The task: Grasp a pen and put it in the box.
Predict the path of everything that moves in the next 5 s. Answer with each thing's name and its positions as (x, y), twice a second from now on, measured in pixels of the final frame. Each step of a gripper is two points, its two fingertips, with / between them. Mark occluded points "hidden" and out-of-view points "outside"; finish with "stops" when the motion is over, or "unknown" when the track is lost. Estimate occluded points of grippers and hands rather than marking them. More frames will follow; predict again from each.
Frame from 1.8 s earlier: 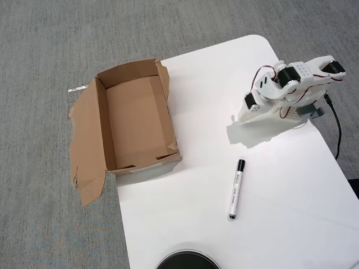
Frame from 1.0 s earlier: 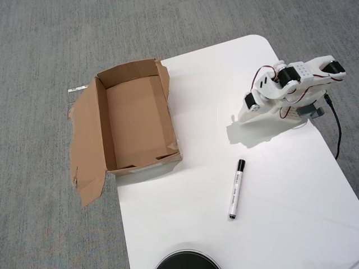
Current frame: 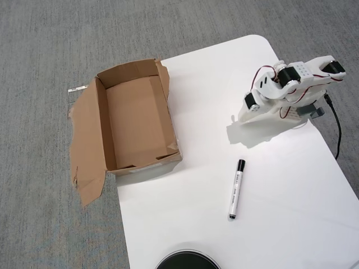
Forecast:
gripper: (241, 120)/(241, 120) (241, 120)/(241, 120) (241, 120)/(241, 120) (241, 120)/(241, 120) (241, 120)/(241, 120) (240, 115)/(240, 115) (235, 105)/(235, 105) (223, 100)/(223, 100) (226, 117)/(226, 117) (236, 133)/(236, 133) (241, 141)/(241, 141)

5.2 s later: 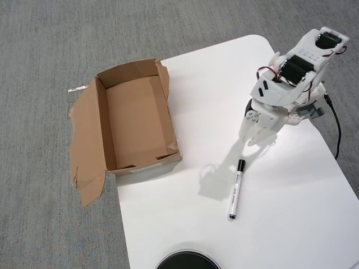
white marker pen with black cap: (237, 189) (237, 189) (237, 189) (237, 189) (237, 189) (237, 189) (238, 189) (240, 189) (240, 189) (238, 191) (216, 190)
gripper: (246, 146)/(243, 145) (251, 157)/(241, 154) (248, 164)/(238, 160) (251, 179)/(241, 174) (253, 178)/(243, 174) (246, 188)/(237, 184) (246, 189)/(237, 185) (245, 188)/(243, 187) (245, 188)/(243, 187) (244, 192)/(242, 190) (223, 192)/(220, 190)

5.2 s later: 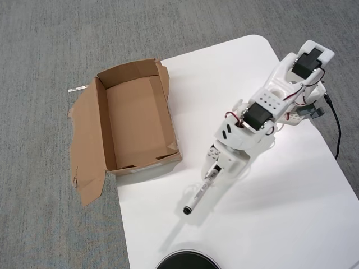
white marker pen with black cap: (203, 189) (171, 162) (140, 131) (129, 117) (129, 113) (135, 118) (138, 123) (139, 123) stops
gripper: (209, 186)/(206, 184) (176, 158)/(174, 155) (146, 136)/(145, 133) (137, 114)/(136, 111) (134, 111)/(134, 109) (142, 124)/(142, 122) (144, 126)/(144, 124) (144, 127)/(143, 121) (144, 127)/(143, 121) (140, 122)/(140, 121) (130, 107)/(129, 107)

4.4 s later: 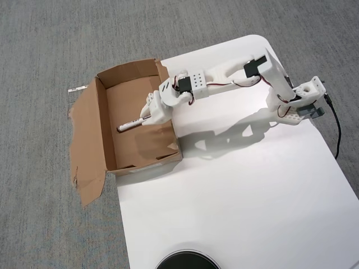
gripper: (141, 123)/(141, 121) (131, 113)/(131, 112) (140, 83)/(140, 83) (180, 68)/(180, 68) (203, 63)/(203, 63) (223, 73)/(223, 73) (226, 80)/(225, 80) (231, 95)/(231, 94) (226, 105)/(226, 105) (222, 111)/(222, 111) (222, 111)/(222, 111)

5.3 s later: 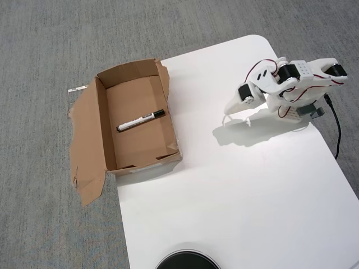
gripper: (225, 112)/(225, 112) (238, 115)/(238, 115) stops

